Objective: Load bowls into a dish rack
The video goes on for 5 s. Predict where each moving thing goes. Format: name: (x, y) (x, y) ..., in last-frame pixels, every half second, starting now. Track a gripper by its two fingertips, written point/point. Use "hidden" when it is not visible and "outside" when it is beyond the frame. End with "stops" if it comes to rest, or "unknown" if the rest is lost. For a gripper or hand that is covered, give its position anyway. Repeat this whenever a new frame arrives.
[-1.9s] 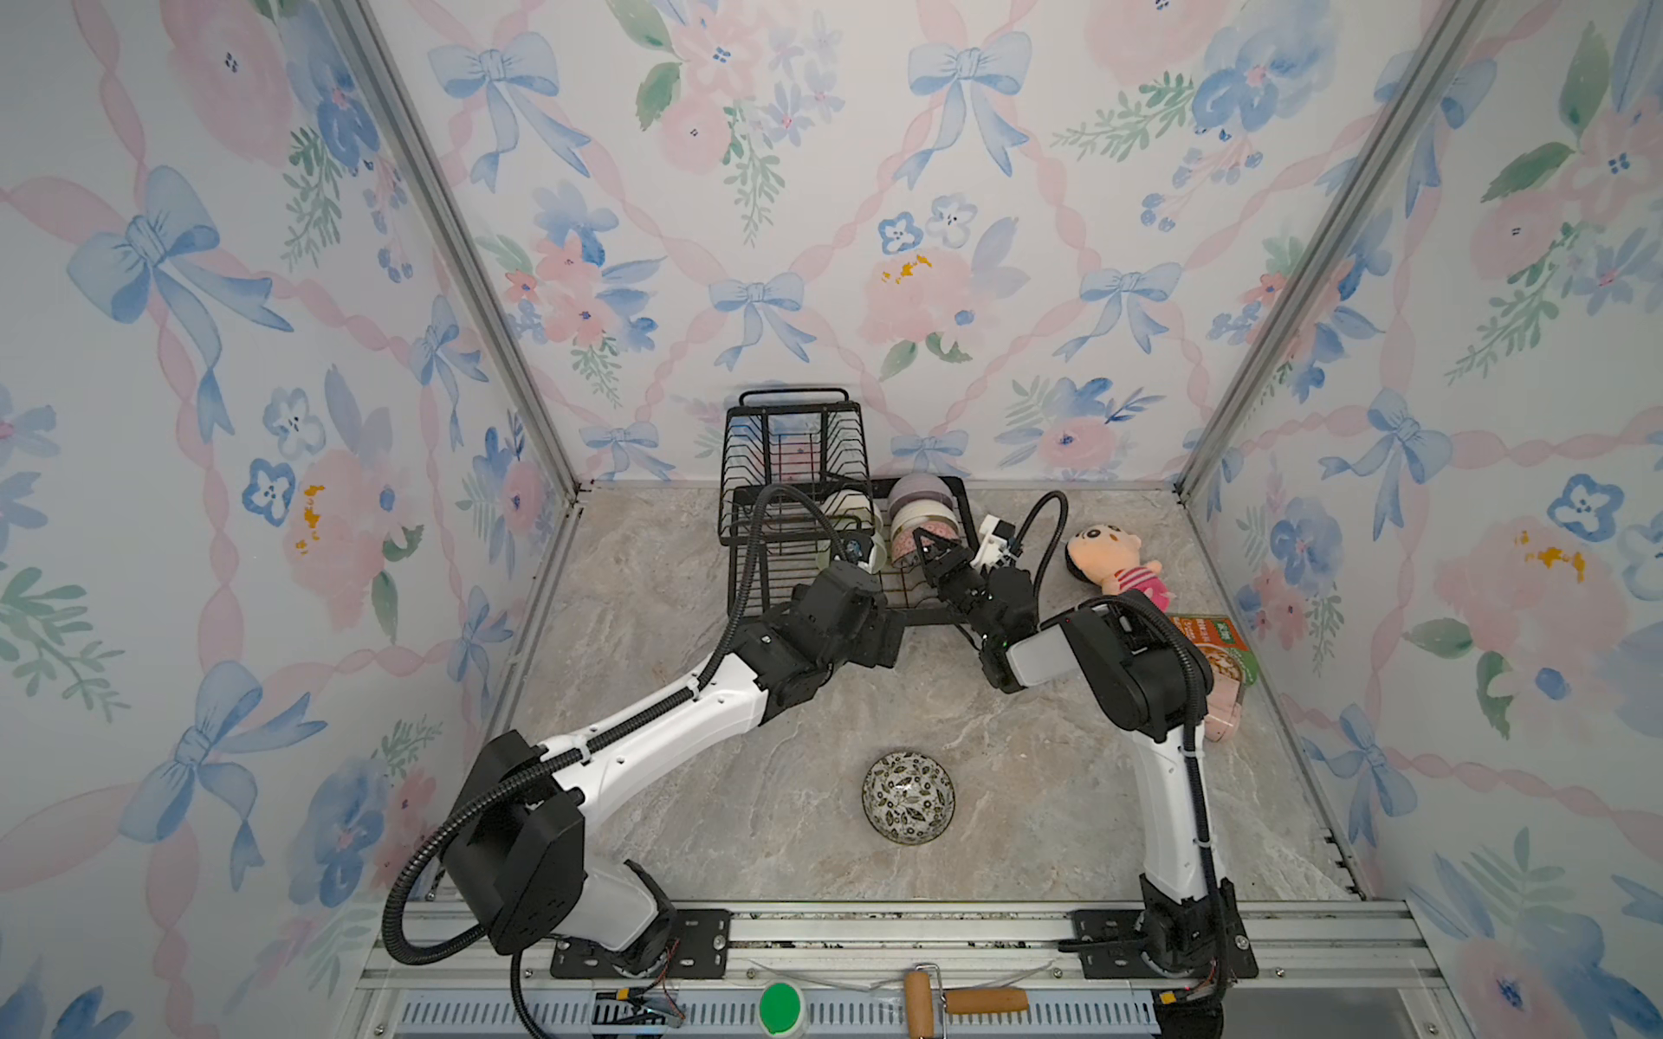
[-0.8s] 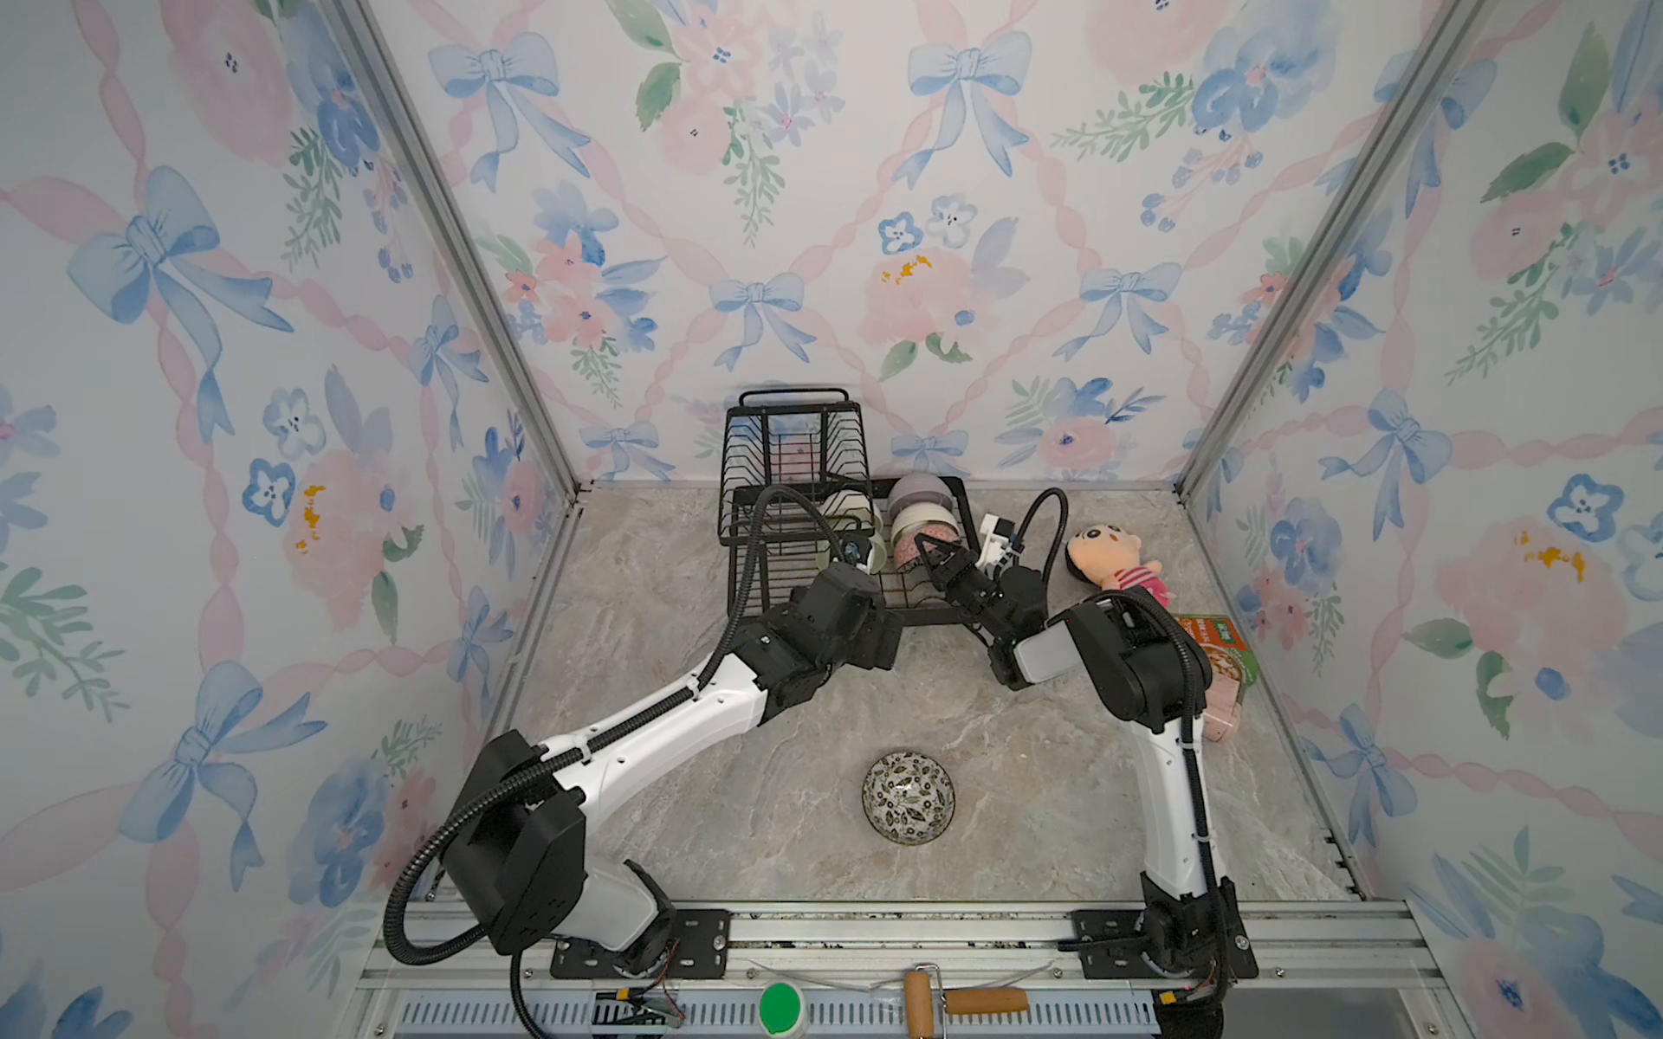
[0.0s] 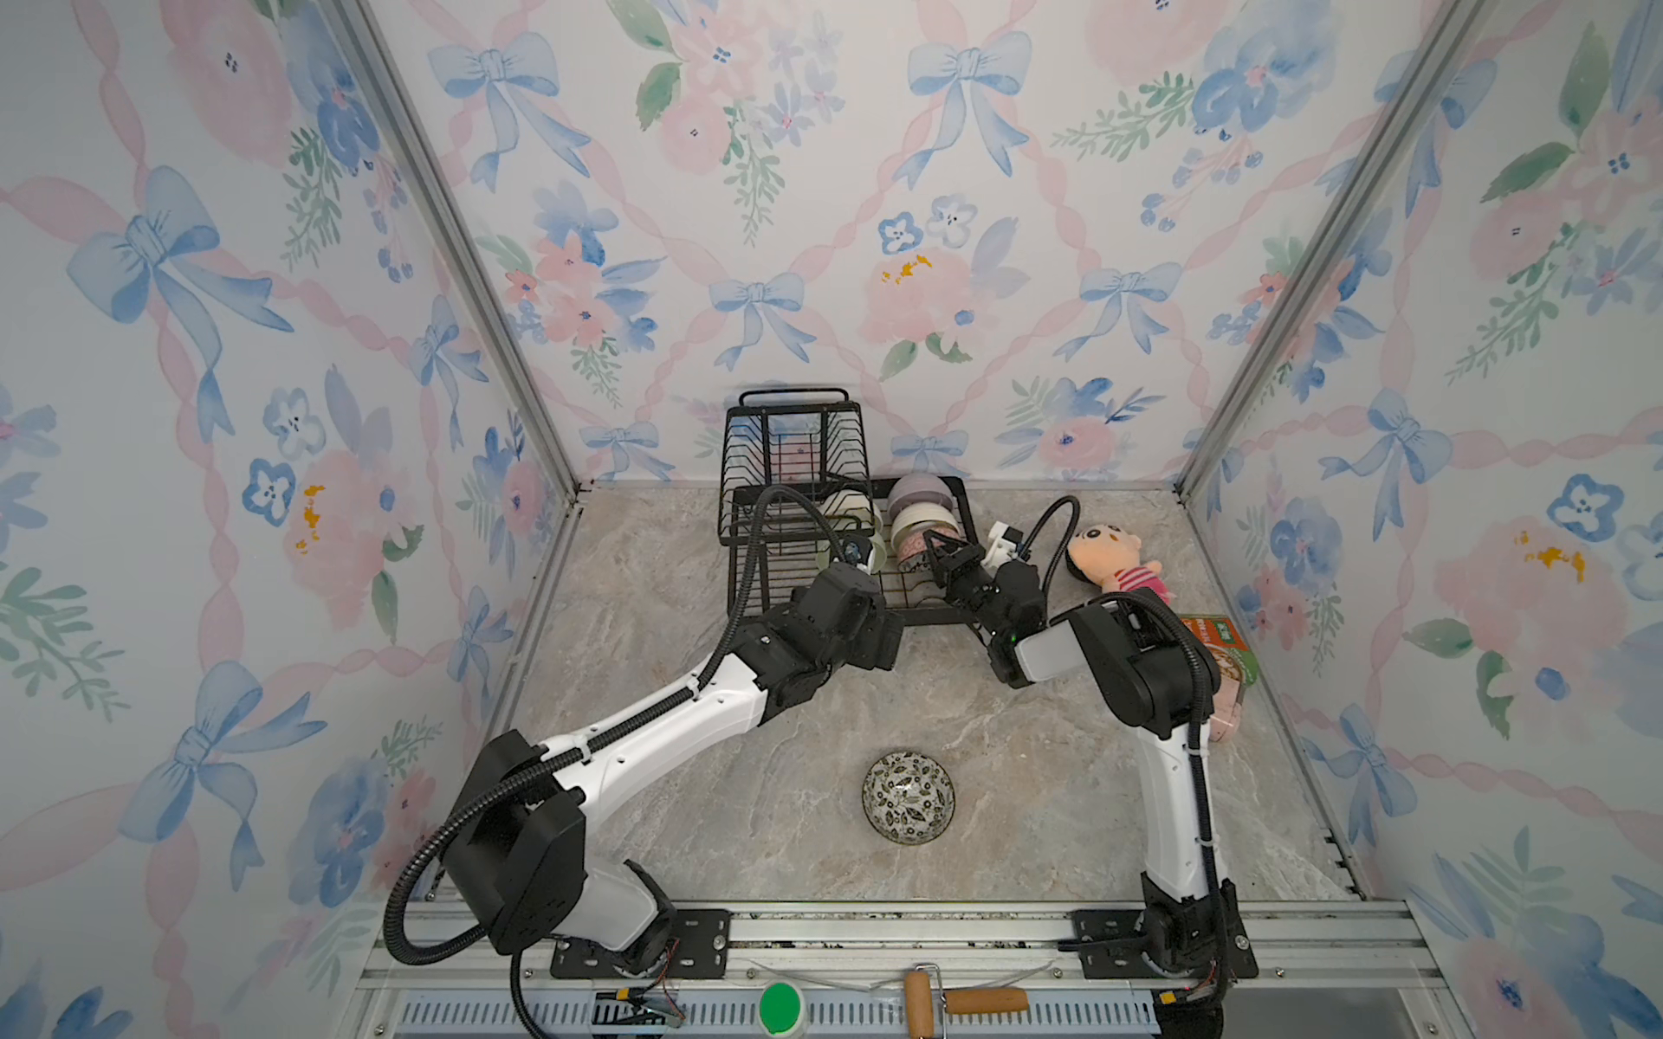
robot's left gripper: (828, 603)/(894, 622) (828, 604)/(894, 622) (826, 604)/(893, 621) (824, 604)/(891, 621) (819, 610)/(887, 625) (814, 618)/(882, 630) (801, 636)/(869, 641) (795, 662)/(862, 658) (808, 725)/(870, 709) (802, 747)/(859, 722) (801, 747)/(857, 720)
robot's right gripper: (928, 532)/(928, 536) (931, 527)/(930, 535) (944, 526)/(939, 537) (948, 526)/(943, 541) (948, 526)/(941, 547) (946, 523)/(936, 554) (963, 524)/(951, 569) (978, 525)/(999, 578) (953, 691)/(1012, 705) (922, 780)/(973, 772) (925, 780)/(951, 774)

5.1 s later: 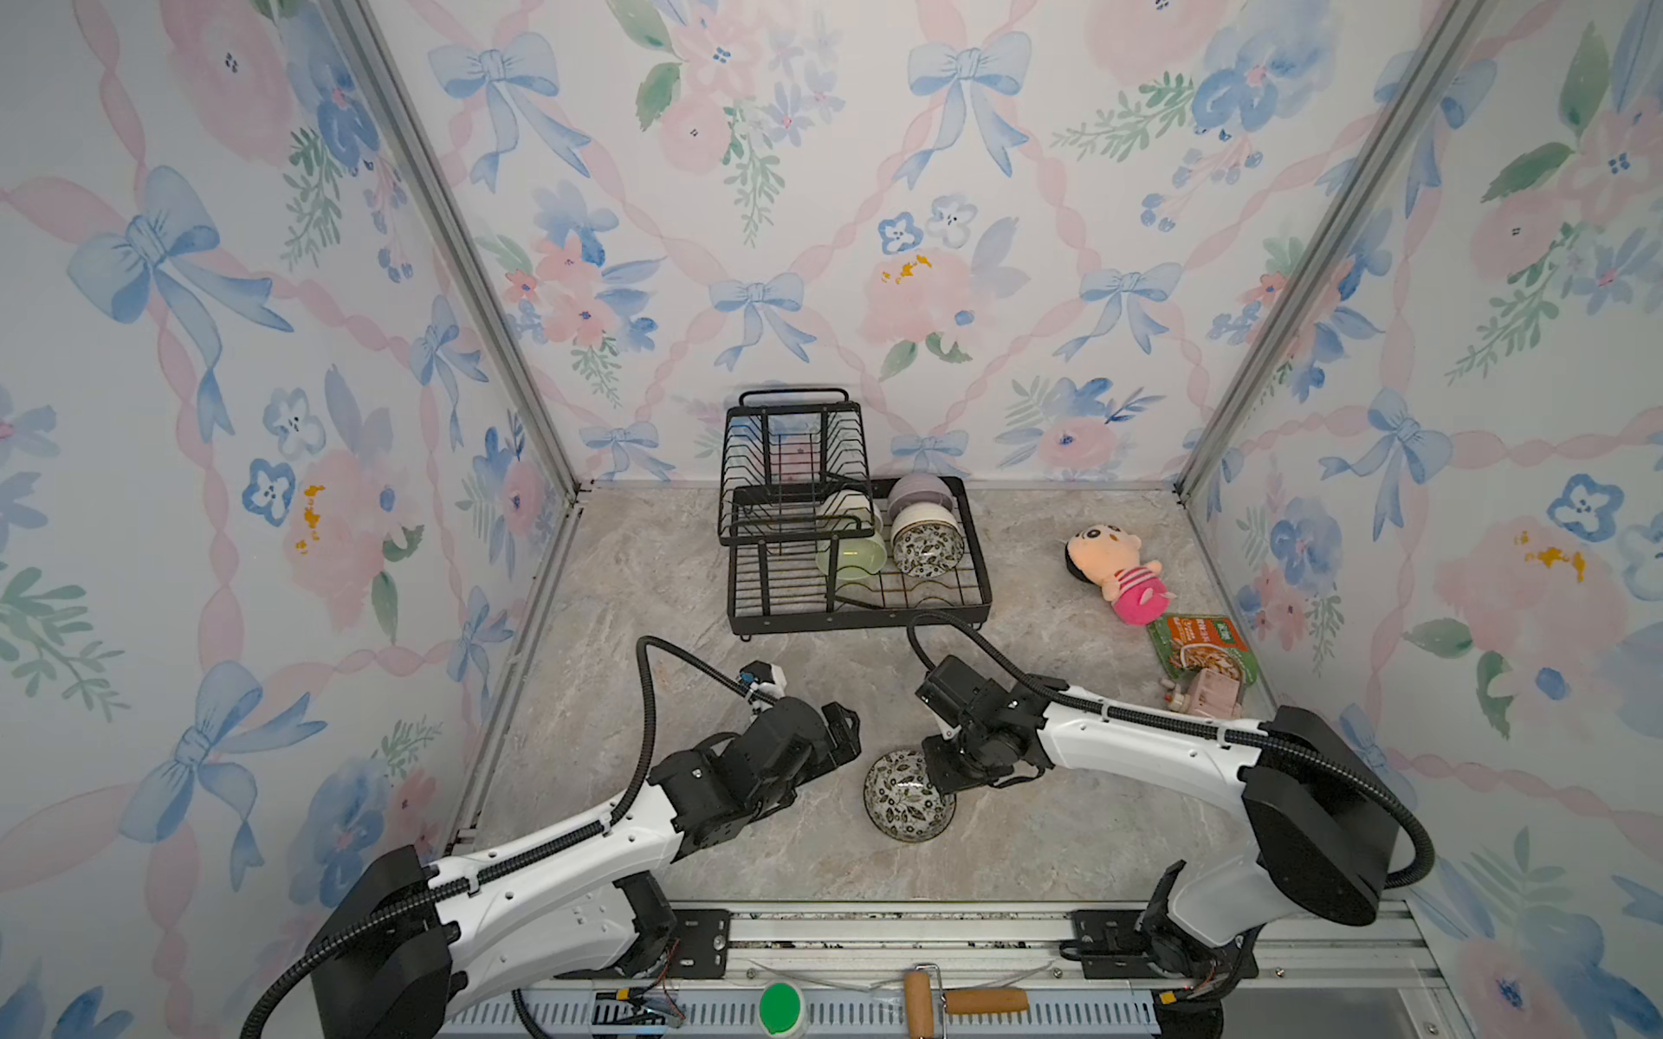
pink bowl with leaf-patterned interior: (909, 792) (964, 738) (1022, 702) (1009, 650) (970, 626) (938, 620) (921, 628) (891, 635) (837, 642) (822, 641) (862, 635)
robot's left gripper: (799, 746)/(856, 719) (802, 743)/(859, 716) (815, 732)/(874, 708) (860, 688)/(922, 672) (879, 663)/(941, 651) (886, 658)/(924, 648) (893, 651)/(903, 647) (876, 653)/(882, 651) (789, 663)/(794, 660) (779, 653)/(784, 650) (831, 637)/(837, 637)
robot's right gripper: (929, 779)/(948, 775) (982, 745)/(985, 745) (1060, 721)/(1063, 722) (1050, 674)/(1052, 675) (995, 619)/(999, 619) (974, 619)/(978, 620) (954, 632)/(958, 632) (926, 631)/(953, 634) (903, 617)/(965, 632) (958, 571)/(996, 620) (936, 556)/(946, 620)

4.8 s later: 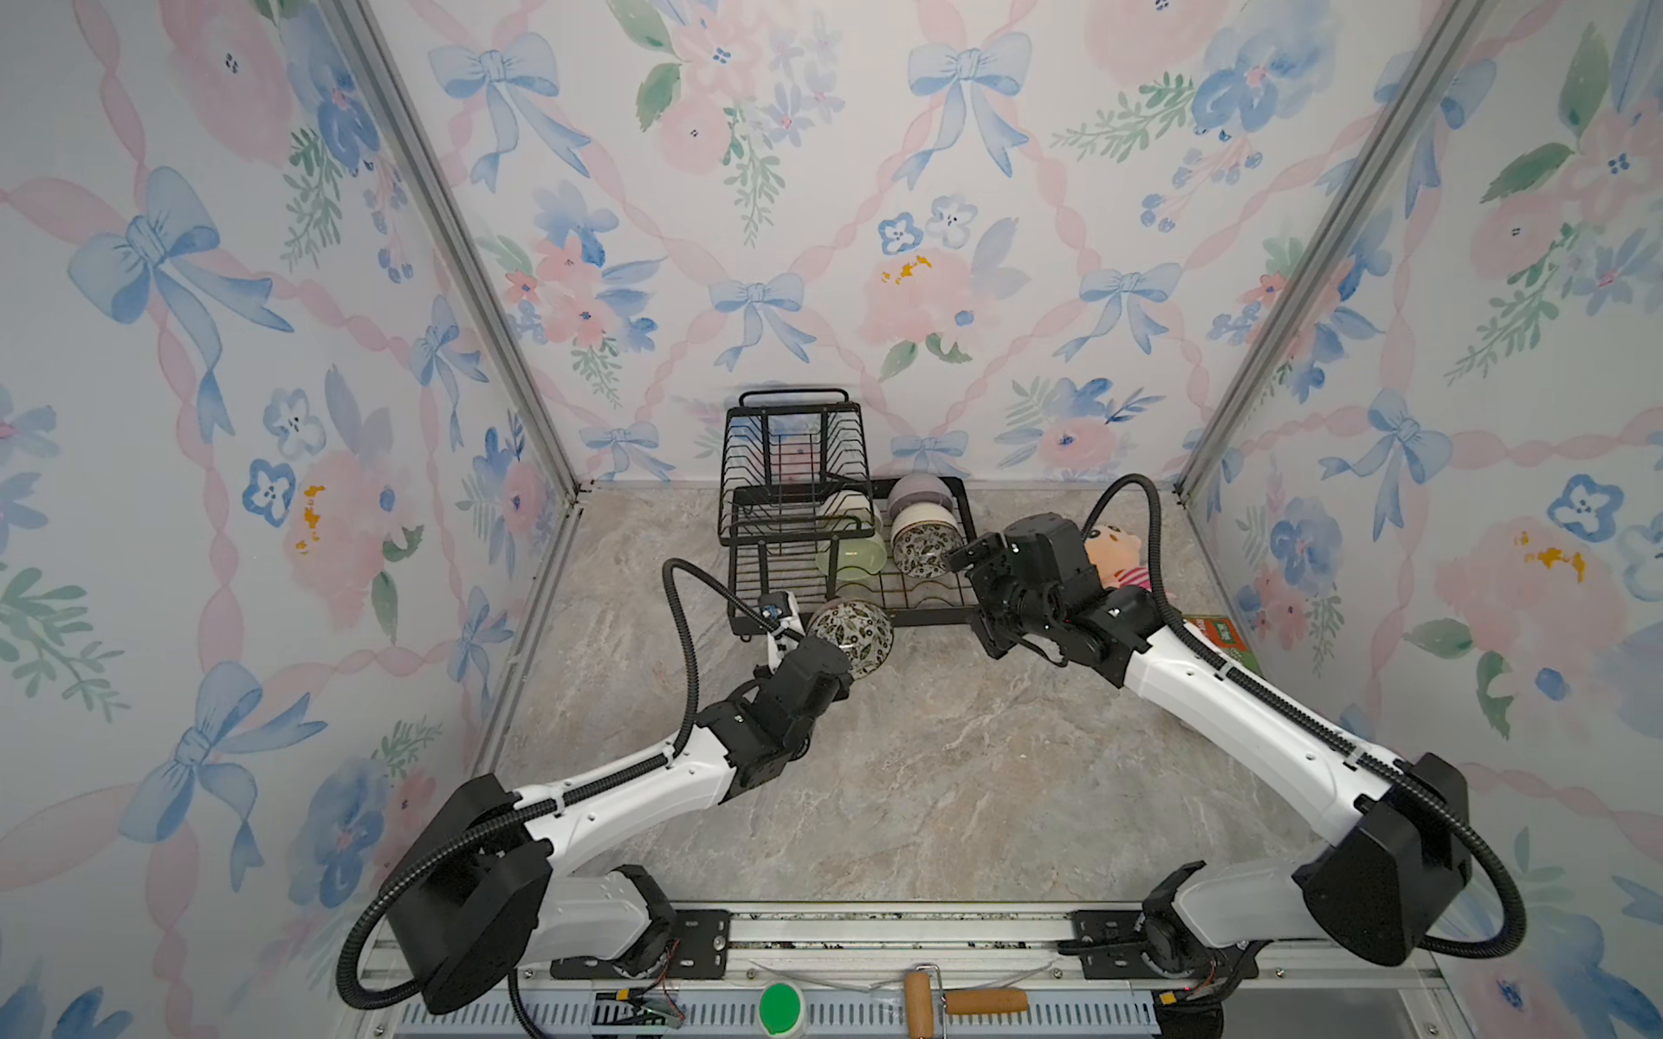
pink bowl with leaf-patterned interior: (850, 639) (881, 629) (881, 617) (880, 609) (905, 601) (935, 578) (937, 557) stops
robot's left gripper: (813, 644)/(819, 642) (844, 628)/(850, 628) (849, 628)/(855, 627) (839, 623)/(850, 622) (799, 645)/(867, 635) (813, 638)/(883, 640) (831, 602)/(899, 613) (829, 595)/(895, 607) (820, 591)/(885, 603) stops
robot's right gripper: (943, 555)/(968, 615) (921, 569)/(920, 635) (902, 574)/(899, 609) (882, 572)/(881, 576) (919, 568)/(918, 572) (938, 547)/(939, 549) (947, 532)/(947, 534) (926, 529)/(926, 531) (914, 532)/(914, 533) stops

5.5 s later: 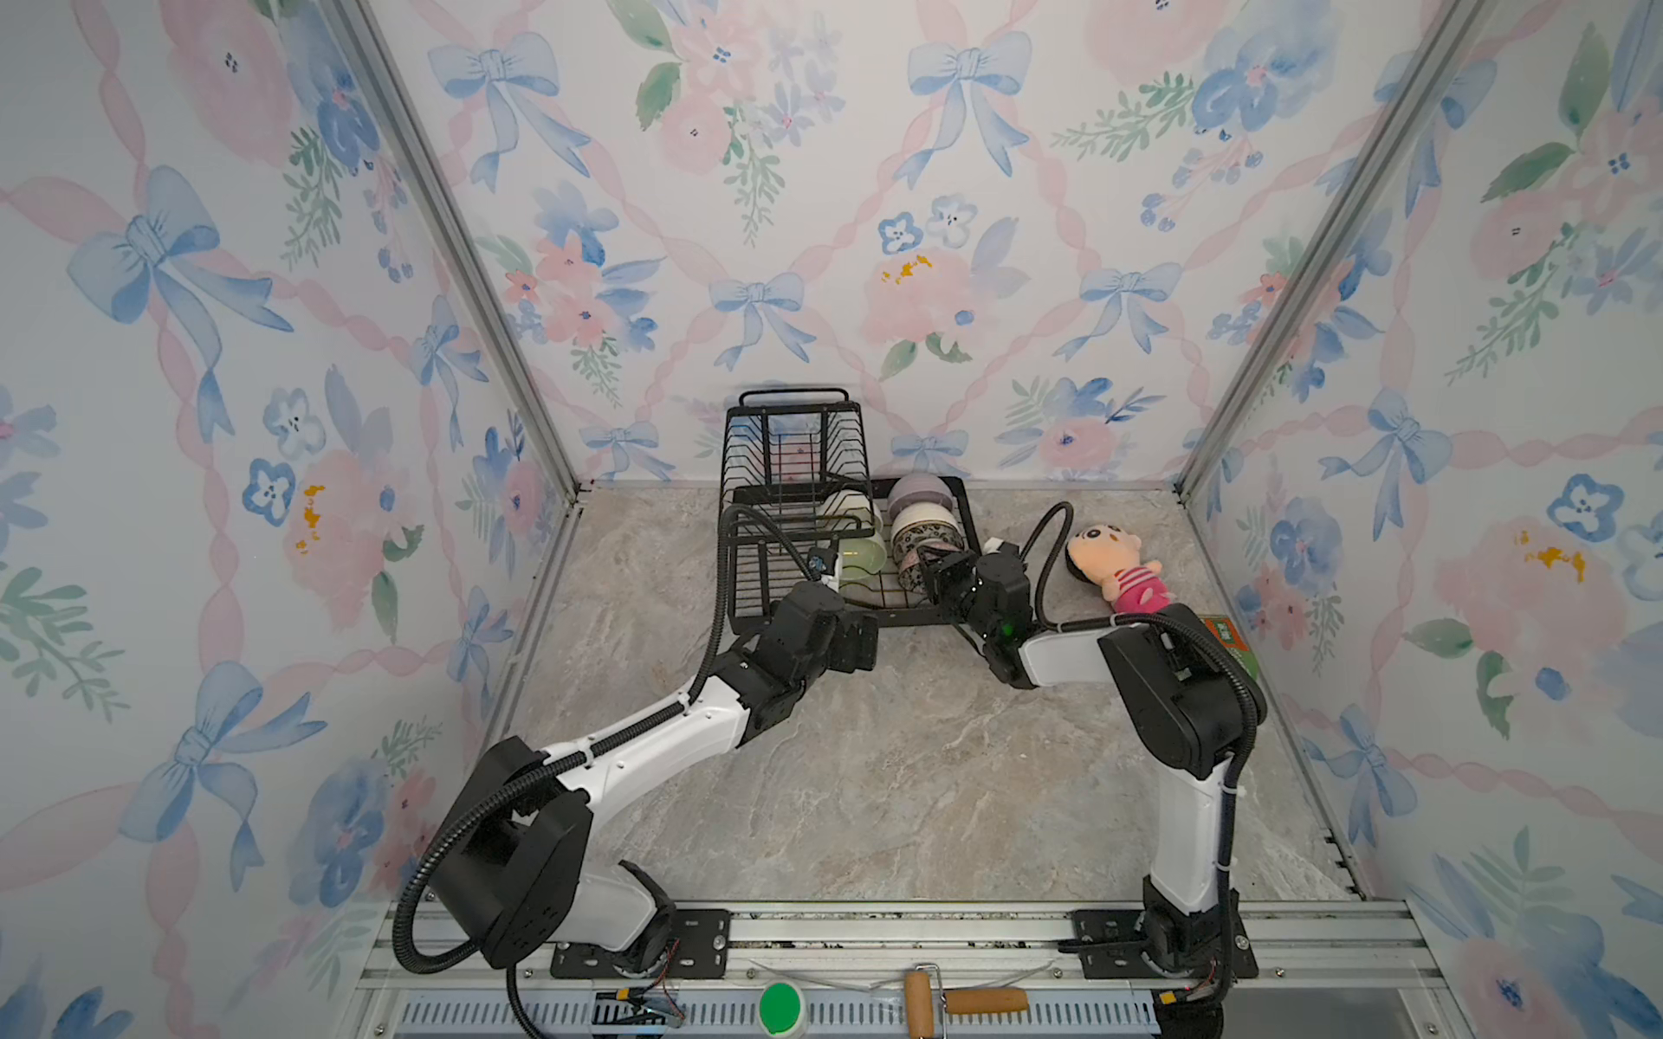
robot's left gripper: (809, 609)/(874, 620) (808, 611)/(873, 620) (802, 612)/(867, 620) (759, 615)/(824, 616) (622, 639)/(690, 622) (592, 648)/(654, 624) (623, 633)/(686, 620) (642, 622)/(706, 618) (641, 633)/(705, 629) stops
robot's right gripper: (918, 549)/(919, 557) (918, 548)/(920, 565) (922, 541)/(925, 567) (941, 524)/(957, 567) (1036, 546)/(1078, 585) (1114, 623)/(1181, 644) (1128, 619)/(1195, 638) (1127, 624)/(1193, 643) (1110, 620)/(1173, 637) (1091, 633)/(1153, 645) (1083, 622)/(1145, 630)

